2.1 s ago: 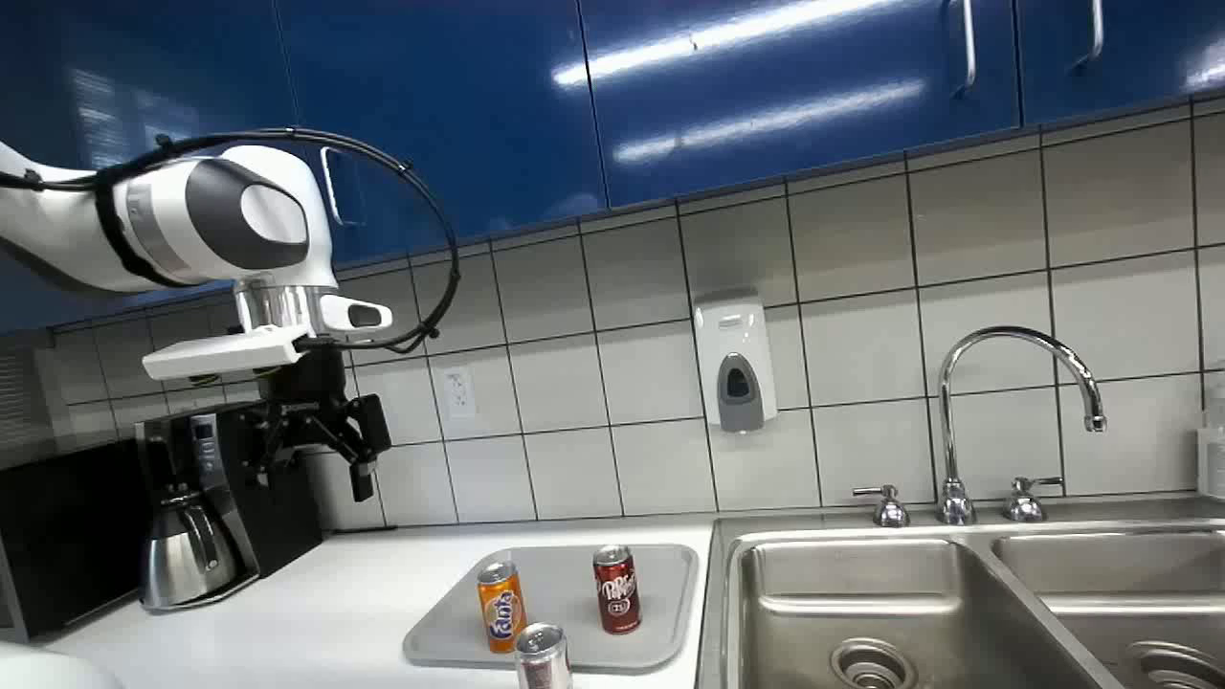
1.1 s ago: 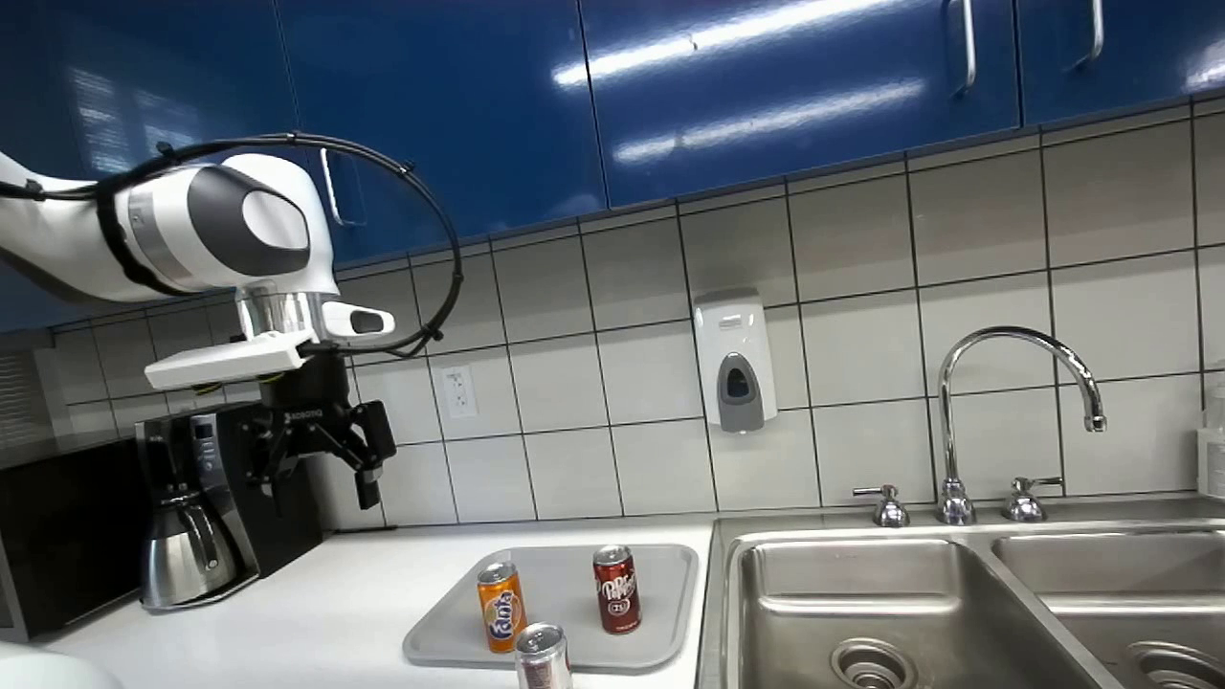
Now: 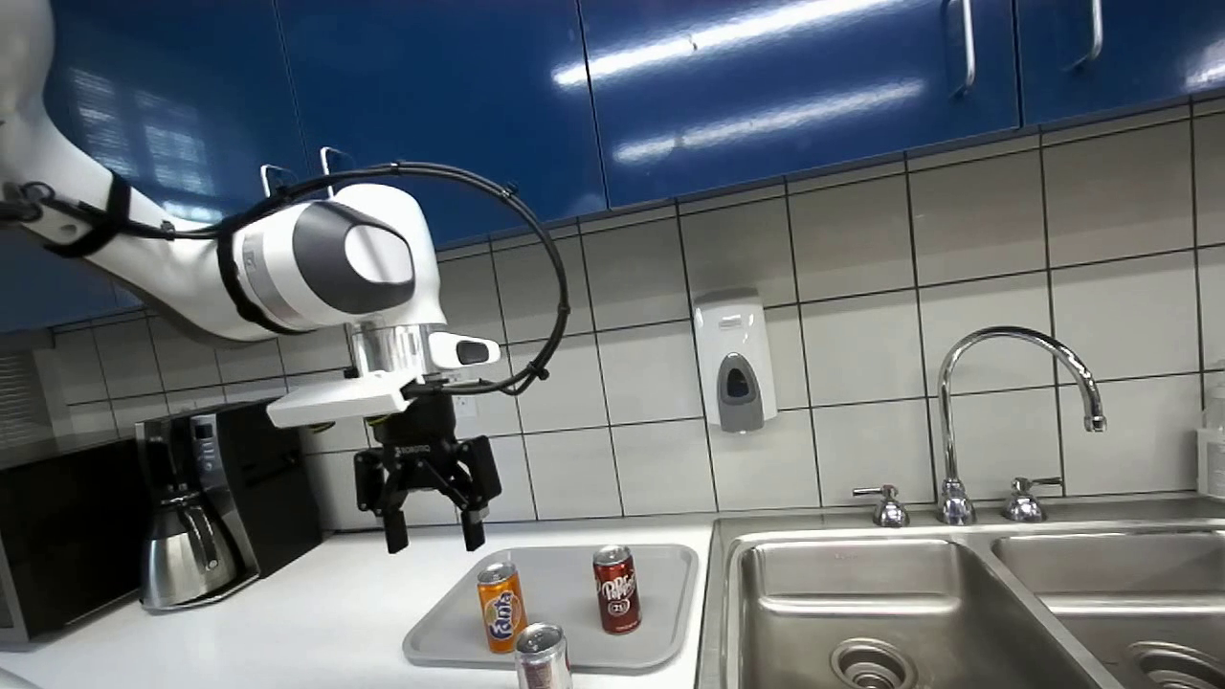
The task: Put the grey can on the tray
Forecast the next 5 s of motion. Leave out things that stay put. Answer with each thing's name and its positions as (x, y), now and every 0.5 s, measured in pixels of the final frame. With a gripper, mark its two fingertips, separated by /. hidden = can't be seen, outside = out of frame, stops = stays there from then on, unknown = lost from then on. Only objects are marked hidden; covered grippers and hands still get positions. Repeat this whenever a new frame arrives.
grey soda can: (544, 672) (544, 672) (544, 672) (544, 672) (544, 672) (544, 672) (544, 672) (544, 672) (543, 672) (540, 672) (537, 632)
gripper: (477, 547)/(402, 551) (520, 597)/(448, 597) (562, 610)/(493, 610) (573, 616)/(503, 616) (578, 636)/(506, 638) (586, 650)/(513, 654) (586, 654)/(515, 658) (582, 665)/(510, 670) (578, 678)/(506, 682) (568, 686)/(518, 687) (562, 668)/(514, 670)

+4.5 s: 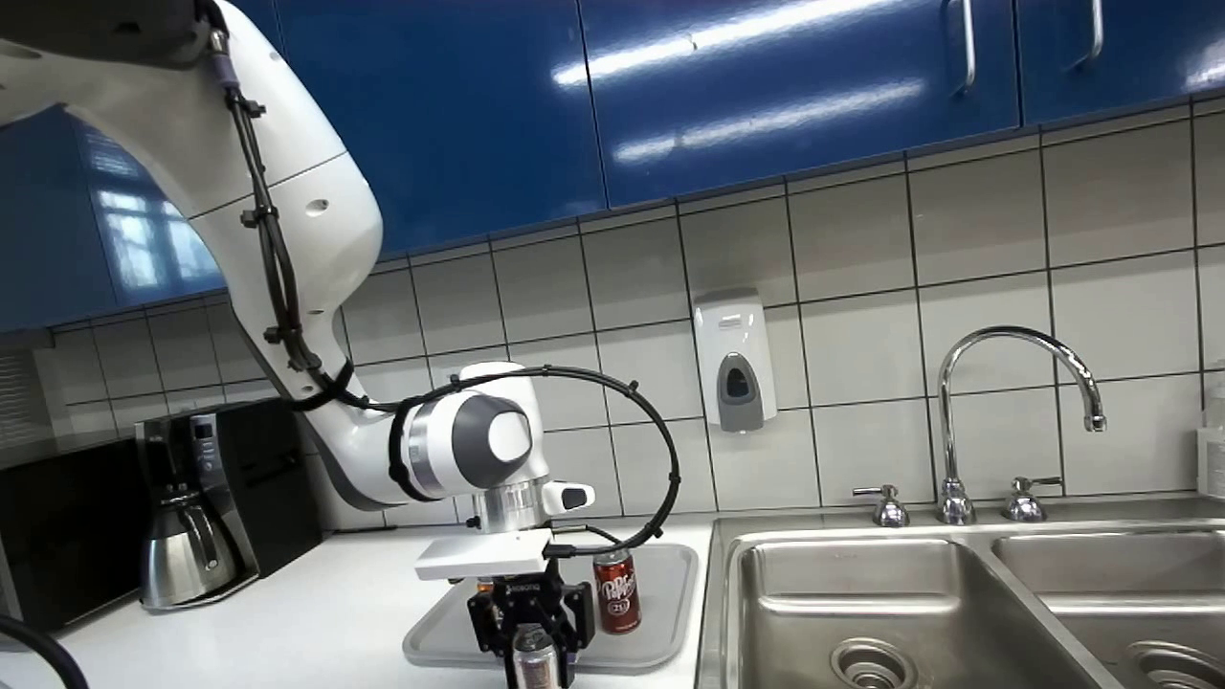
grey soda can: (540, 672) (537, 629) (536, 588) (547, 568) (556, 567) (560, 567) (564, 568) (566, 570) stops
gripper: (567, 686)/(518, 687) (561, 663)/(513, 666) (560, 586)/(516, 591) (571, 571)/(529, 575) (577, 568)/(537, 571) (583, 568)/(544, 571) (588, 571)/(551, 574) (584, 565)/(547, 569) (579, 569)/(542, 573) (581, 571)/(540, 576) (586, 548)/(533, 554)

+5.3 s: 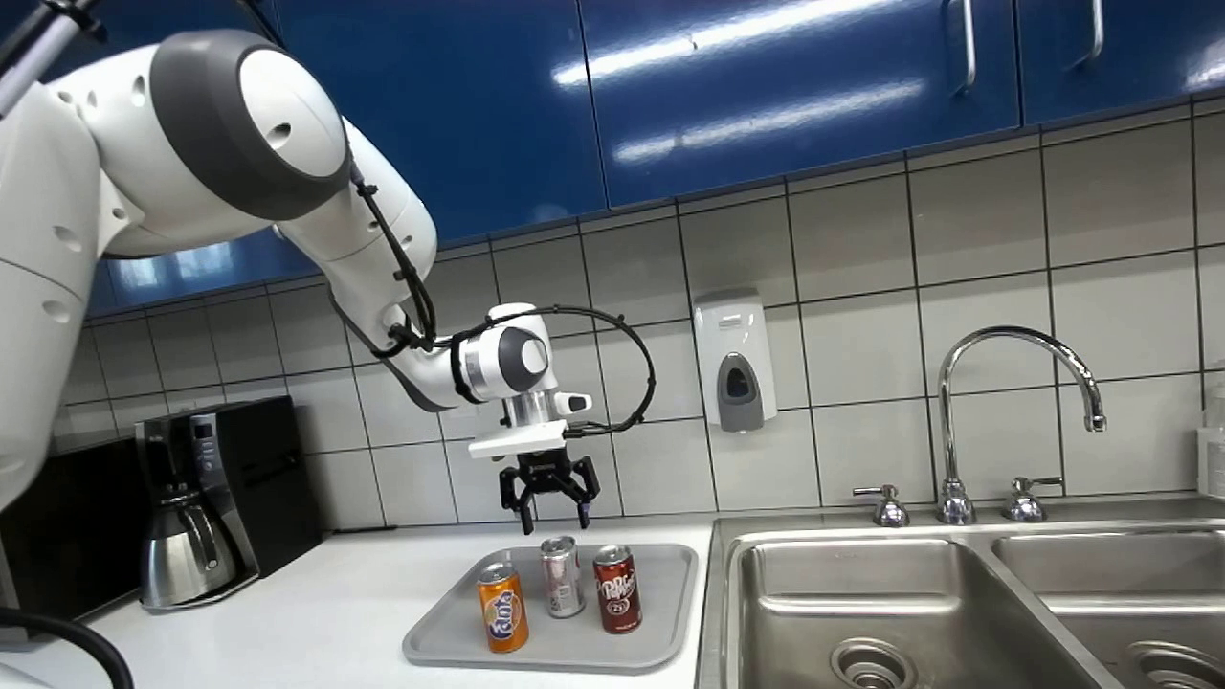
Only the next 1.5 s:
gripper: (585, 528)/(532, 534) (580, 501)/(527, 508) (566, 500)/(508, 505) (552, 516)/(487, 519)

